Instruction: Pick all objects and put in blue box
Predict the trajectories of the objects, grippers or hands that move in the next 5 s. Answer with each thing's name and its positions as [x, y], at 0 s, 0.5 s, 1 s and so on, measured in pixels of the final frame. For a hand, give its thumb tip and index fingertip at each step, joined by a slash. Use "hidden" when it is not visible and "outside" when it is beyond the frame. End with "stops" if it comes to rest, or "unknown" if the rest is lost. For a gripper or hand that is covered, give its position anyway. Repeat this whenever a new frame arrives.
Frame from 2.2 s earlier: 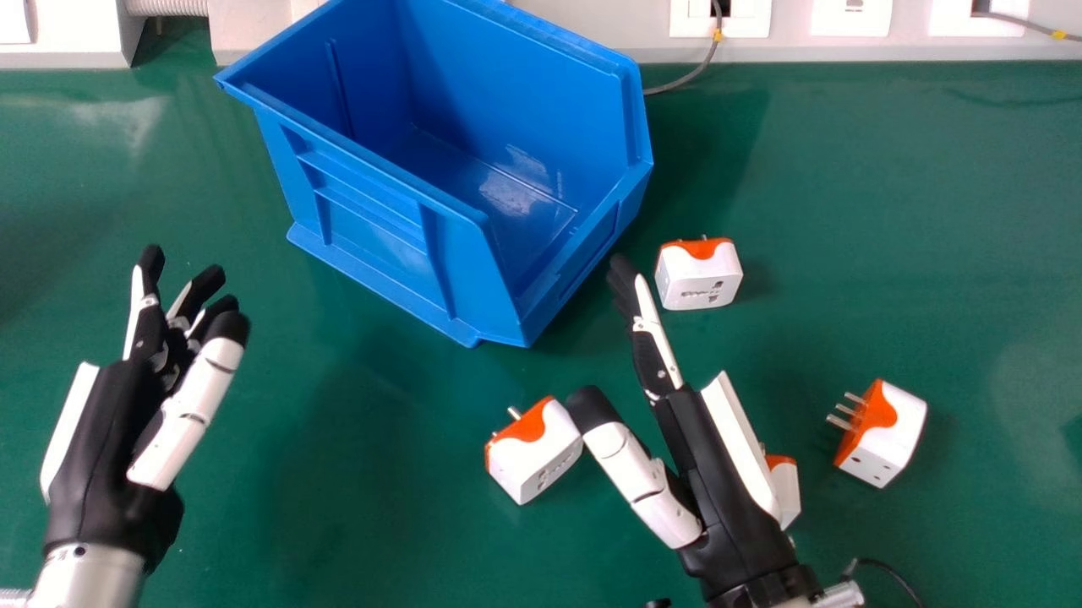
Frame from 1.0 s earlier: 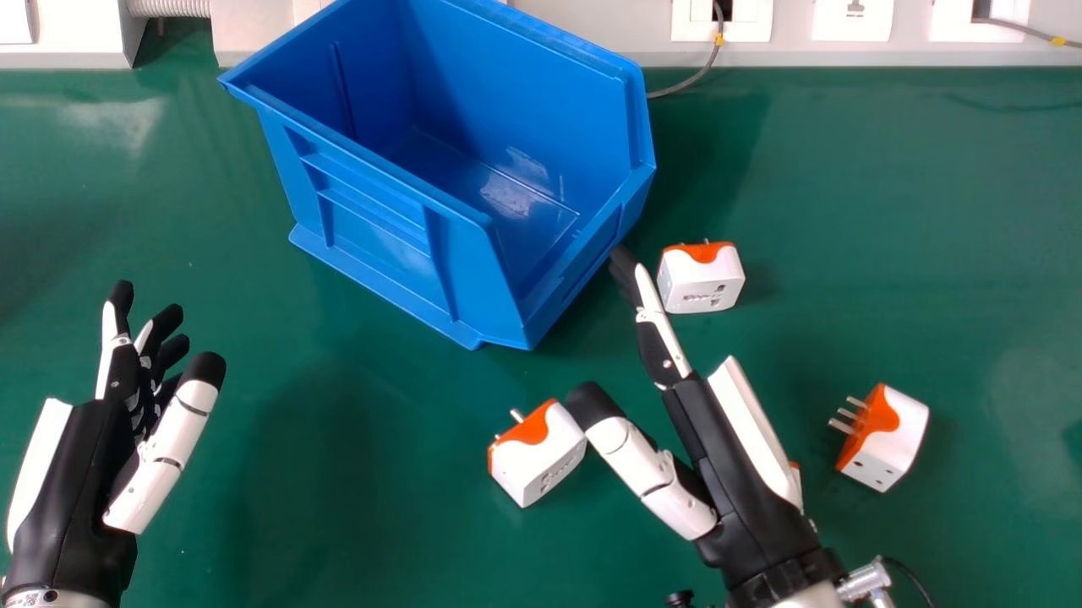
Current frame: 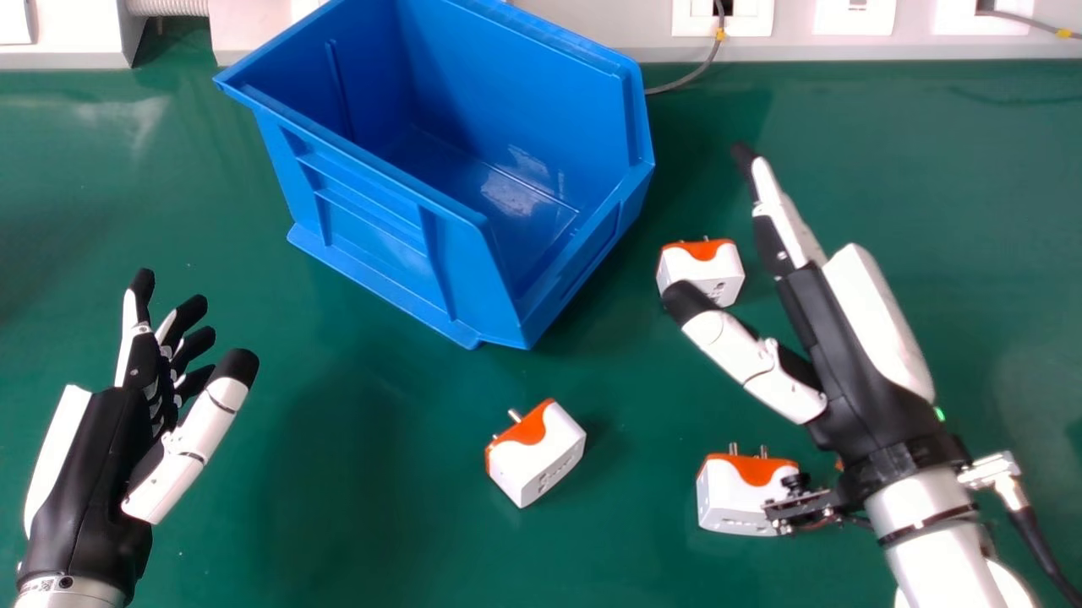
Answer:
left robot hand: [243, 356]/[144, 275] [245, 355]/[147, 275] [249, 360]/[151, 277] [250, 356]/[154, 275] [257, 348]/[163, 267] [263, 339]/[172, 260] [267, 333]/[177, 254] [265, 330]/[175, 252] [263, 327]/[174, 250] stops
right robot hand: [673, 294]/[741, 150] [688, 284]/[764, 140] [675, 387]/[739, 245] [661, 491]/[722, 324] [700, 523]/[716, 340] [739, 554]/[710, 355] [763, 575]/[704, 369] [765, 582]/[697, 380] [765, 588]/[691, 389] [761, 588]/[686, 395] [757, 588]/[682, 400]

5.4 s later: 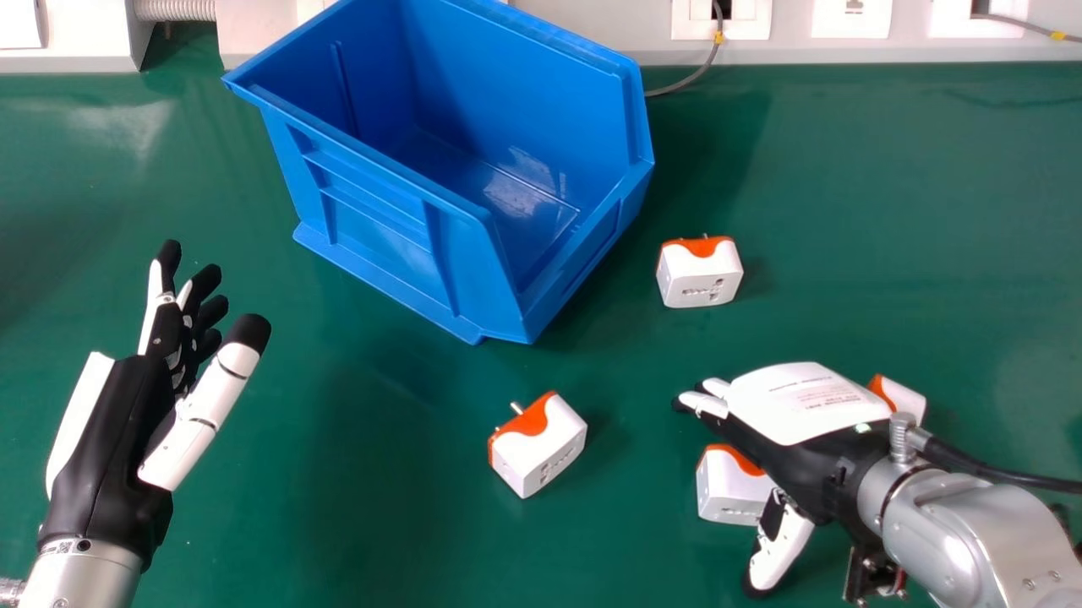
white and orange plug adapter: [698, 272] [698, 272] [705, 273] [718, 275] stops
white and orange plug adapter: [879, 427] [875, 424] [881, 426] [897, 431] [910, 437] [926, 443] [943, 449] stops
right robot hand: [754, 588]/[678, 404] [748, 571]/[675, 398] [752, 555]/[681, 395] [755, 543]/[696, 396] [753, 553]/[713, 402] [763, 562]/[740, 410] [773, 570]/[768, 419] [777, 575]/[783, 424] [770, 574]/[779, 425] [748, 567]/[749, 415] [738, 565]/[739, 414]

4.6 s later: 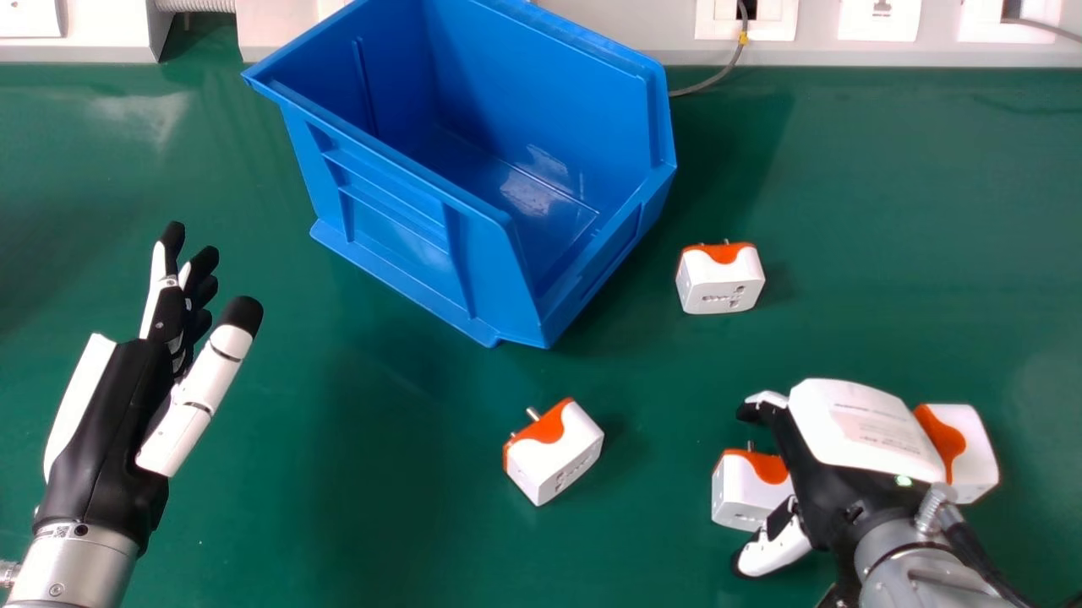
white and orange plug adapter: [762, 491] [762, 491] [761, 488] [758, 482] [758, 482] [752, 465] [731, 397] [708, 297] [685, 196] [626, 139] [568, 98]
right robot hand: [742, 566]/[742, 412] [739, 563]/[741, 414] [743, 548]/[747, 413] [744, 532]/[750, 420] [745, 532]/[753, 435] [735, 515]/[749, 420] [710, 450]/[729, 349] [686, 353]/[708, 246] [661, 257]/[686, 144] [607, 198]/[626, 88] [555, 155]/[566, 49]

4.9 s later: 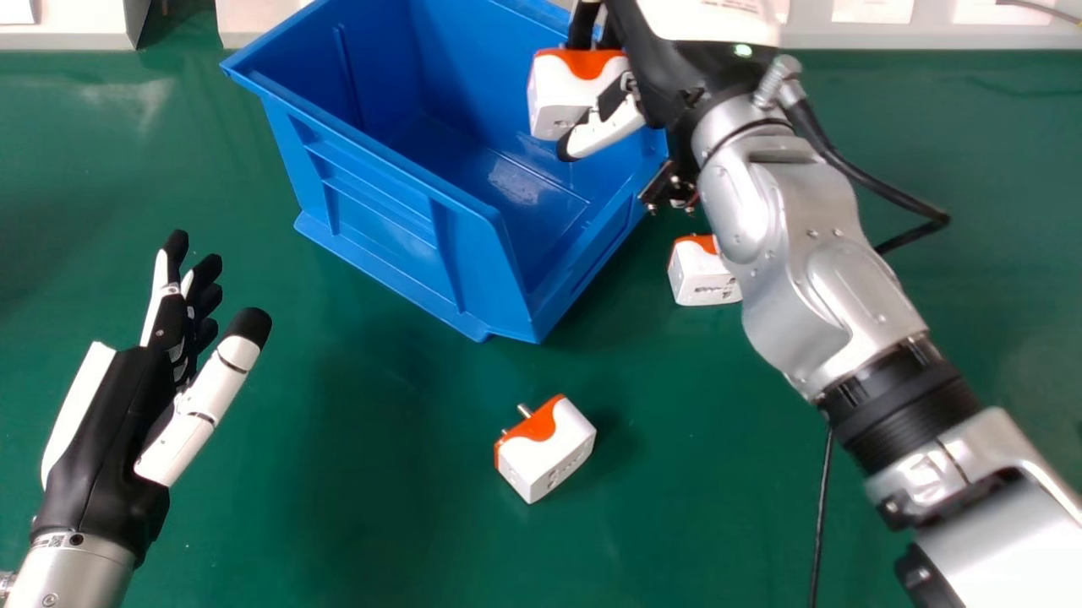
white and orange plug adapter: [580, 93] [527, 118] [507, 135] [521, 158] [518, 162] [511, 168] [484, 169] [444, 146] stops
left robot hand: [255, 316]/[179, 236] [254, 316]/[174, 236] [261, 319]/[176, 235] [263, 323]/[178, 237] [266, 324]/[178, 238] [271, 321]/[183, 237] stops
right robot hand: [565, 150]/[578, 44] [523, 173]/[523, 69] [508, 188]/[502, 87] [524, 209]/[515, 113] [519, 213]/[510, 118] [510, 202]/[502, 102] [503, 191]/[496, 64] [506, 182]/[517, 17] [560, 197]/[601, 2] [663, 247]/[716, 28] [740, 299]/[781, 107]

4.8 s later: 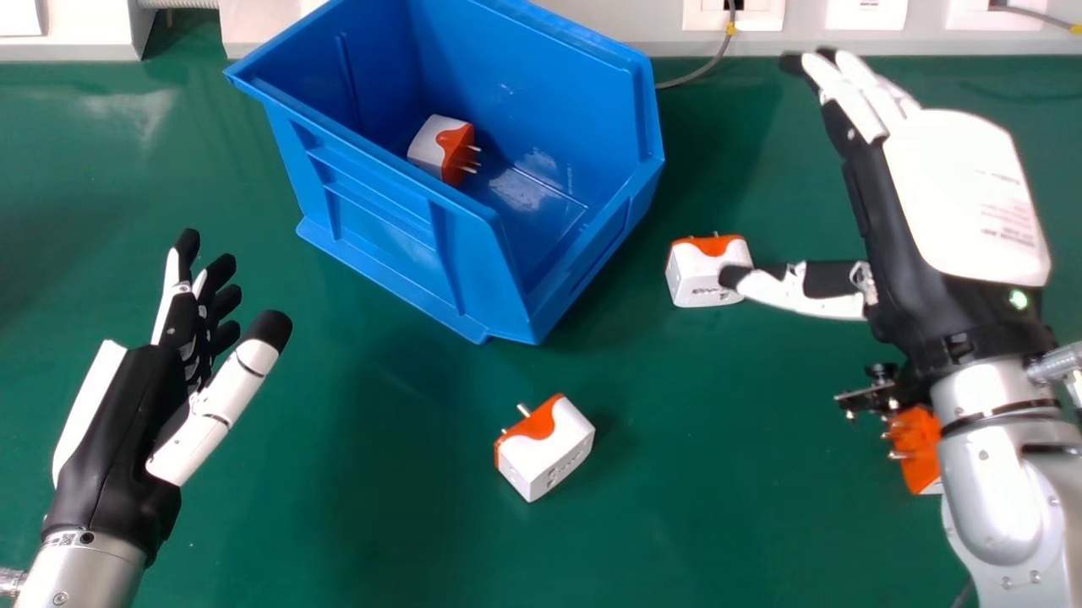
left robot hand: [276, 317]/[189, 235] [278, 314]/[191, 229] [279, 313]/[191, 229] [279, 316]/[191, 232] [278, 316]/[191, 233] [274, 318]/[187, 234] [265, 321]/[176, 234] [266, 327]/[176, 238] [273, 333]/[175, 242] [269, 343]/[174, 252] [268, 343]/[174, 251]
right robot hand: [725, 277]/[786, 63] [752, 321]/[769, 156] [733, 318]/[733, 173] [709, 308]/[702, 173] [706, 331]/[690, 201] [721, 344]/[700, 227] [732, 339]/[713, 229] [729, 333]/[709, 226] [723, 332]/[703, 232] [722, 331]/[701, 237] [721, 333]/[704, 255]

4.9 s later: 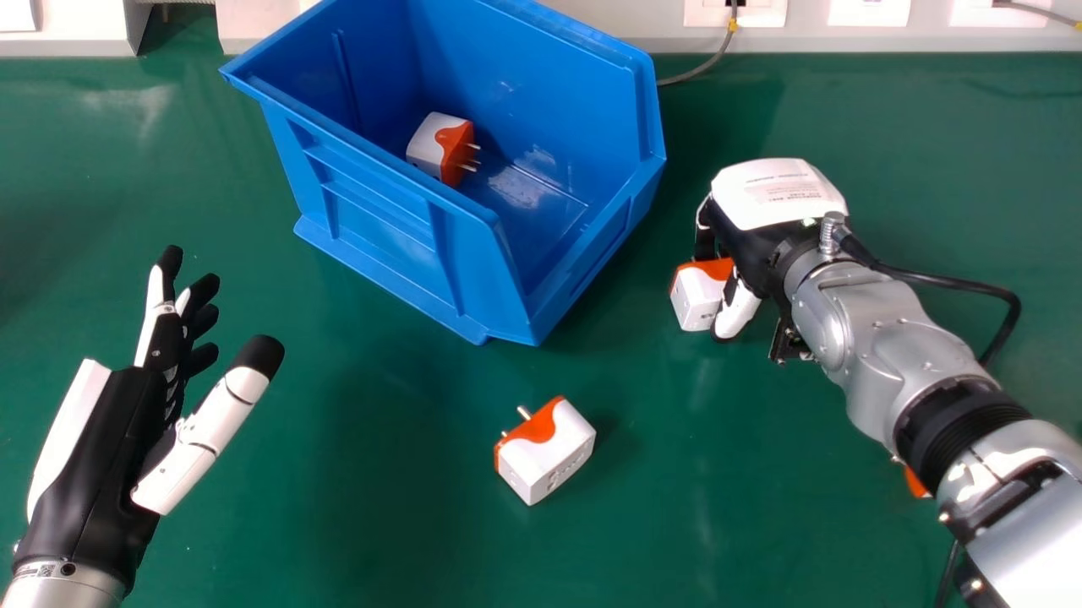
white and orange plug adapter: [713, 292] [715, 292] [710, 280] [705, 267] [724, 221] [637, 157] [561, 126] [521, 143] [511, 160] [510, 164] [509, 169]
left robot hand: [269, 343]/[174, 252] [267, 341]/[172, 250] [270, 334]/[178, 245] [274, 326]/[183, 240] [279, 319]/[188, 236] [281, 322]/[191, 238] [281, 329]/[193, 241] [280, 337]/[192, 247] stops
right robot hand: [722, 333]/[703, 255] [719, 334]/[705, 255] [709, 327]/[698, 241] [700, 319]/[692, 228] [712, 285]/[707, 172] [630, 221]/[620, 106] [561, 188]/[545, 75] [531, 201]/[508, 97] [526, 215]/[499, 116] [526, 219]/[497, 121] [526, 223]/[495, 127]

